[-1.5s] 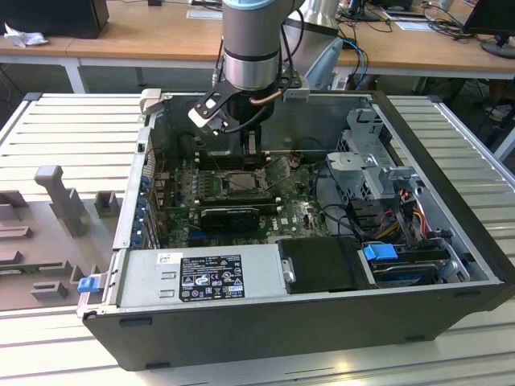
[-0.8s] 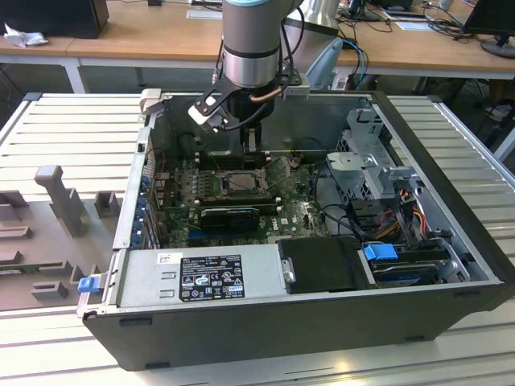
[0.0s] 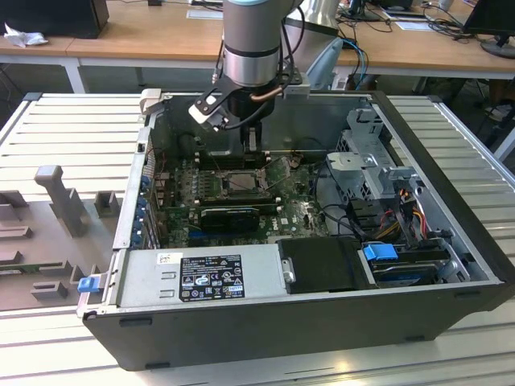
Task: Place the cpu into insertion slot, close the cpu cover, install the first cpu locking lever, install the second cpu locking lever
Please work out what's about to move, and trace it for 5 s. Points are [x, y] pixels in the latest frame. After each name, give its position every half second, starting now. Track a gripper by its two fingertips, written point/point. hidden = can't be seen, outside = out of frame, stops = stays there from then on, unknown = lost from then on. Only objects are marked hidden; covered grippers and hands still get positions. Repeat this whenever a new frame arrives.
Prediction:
gripper: [250, 168]/[250, 168] [252, 168]/[252, 167] [252, 167]/[252, 166] [253, 163]/[253, 163] [253, 158]/[253, 158] [253, 157]/[253, 157] [253, 154]/[253, 153] [254, 153]/[254, 152] [255, 149]/[255, 149] [256, 148]/[256, 147] [257, 145]/[257, 145]

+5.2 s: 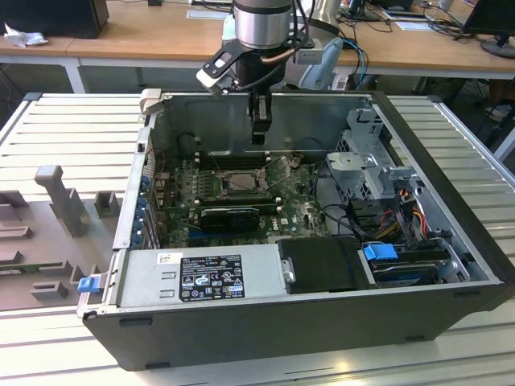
gripper: [257, 144]/[257, 144] [262, 143]/[262, 143] [276, 147]/[276, 147] [277, 147]/[277, 147] [282, 147]/[282, 147] [286, 148]/[286, 147] [295, 148]/[295, 148] [296, 152]/[295, 151] [295, 153]/[295, 153] [295, 155]/[295, 155] [296, 160]/[296, 159]

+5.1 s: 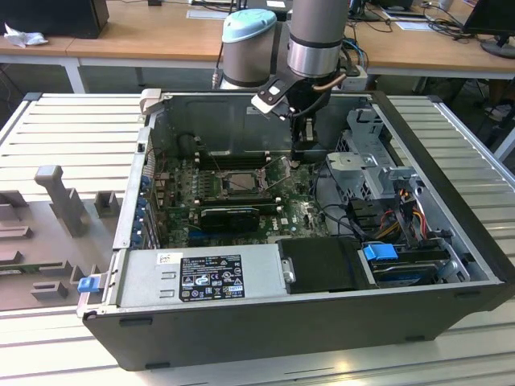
metal CPU socket cover: [276, 172] [276, 172] [276, 172] [275, 171] [272, 170] [270, 170] [267, 170] [264, 170] [257, 170] [245, 180] [244, 181]
gripper: [297, 160]/[297, 160] [297, 165]/[297, 164] [298, 169]/[298, 168] [293, 169]/[293, 169] [287, 169]/[287, 169] [285, 169]/[285, 169] [280, 169]/[280, 169] [274, 169]/[274, 169] [267, 170]/[266, 169] [261, 170]/[261, 170] [256, 173]/[256, 173]

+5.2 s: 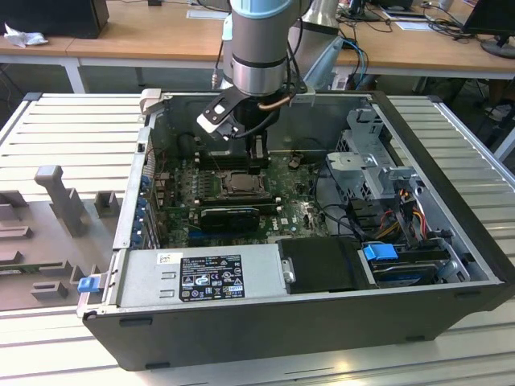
gripper: [255, 174]/[255, 174] [249, 174]/[249, 174] [243, 174]/[243, 174] [241, 174]/[241, 174] [241, 172]/[241, 172] [241, 170]/[241, 169] [242, 162]/[242, 162] [242, 154]/[242, 154] stops

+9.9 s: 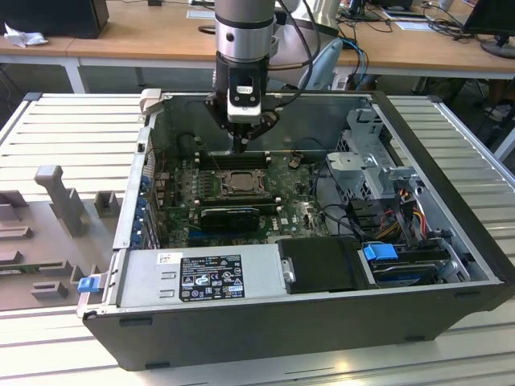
gripper: [239, 152]/[239, 152] [239, 152]/[239, 152] [239, 152]/[239, 152] [239, 152]/[238, 152] [238, 152]/[238, 152] [238, 152]/[238, 152] [238, 153]/[237, 153] [235, 153]/[234, 153] [231, 153]/[230, 153] [230, 155]/[229, 155] [222, 156]/[222, 156]

